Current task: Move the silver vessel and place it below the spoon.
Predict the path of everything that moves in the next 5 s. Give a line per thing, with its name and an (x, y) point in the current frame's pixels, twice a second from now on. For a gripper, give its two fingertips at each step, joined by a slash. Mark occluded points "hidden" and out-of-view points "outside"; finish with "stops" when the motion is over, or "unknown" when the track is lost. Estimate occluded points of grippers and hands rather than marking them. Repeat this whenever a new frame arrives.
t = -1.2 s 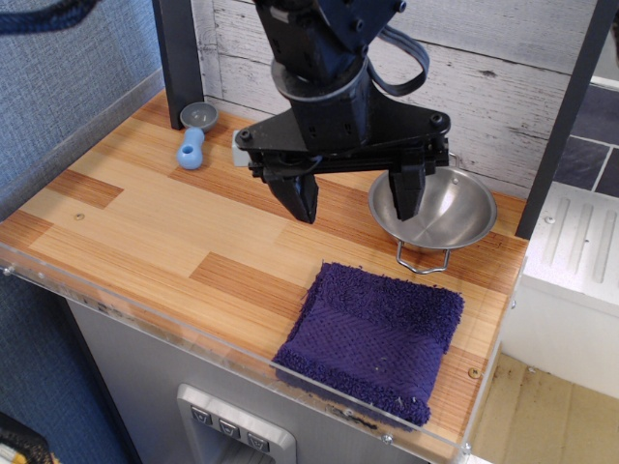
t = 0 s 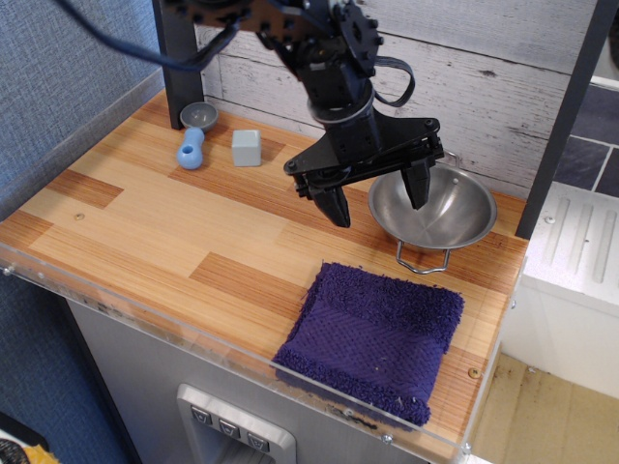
silver two-handled bowl: (432, 208) (432, 208) (428, 206) (418, 200) (408, 195) (388, 183) (330, 168) (266, 188) (217, 197) (213, 200) (209, 203)
black robot gripper: (346, 227)/(419, 208) (343, 232)/(410, 215) (340, 232)/(398, 217) (340, 224)/(383, 212) (340, 216)/(367, 207) (328, 204)/(344, 196) (268, 195)/(285, 185) (208, 219)/(225, 209) (161, 234)/(179, 223) (161, 241)/(178, 230) (160, 248)/(177, 237)

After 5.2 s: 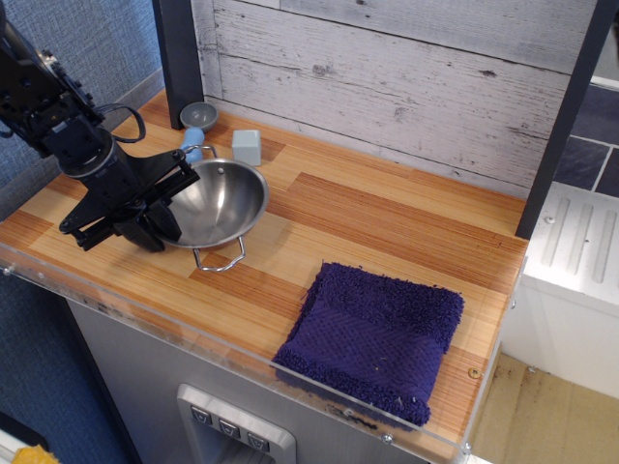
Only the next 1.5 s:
black robot gripper: (160, 250)/(177, 240) (148, 224)/(185, 210) (137, 198)/(193, 180) (128, 177)/(199, 157)

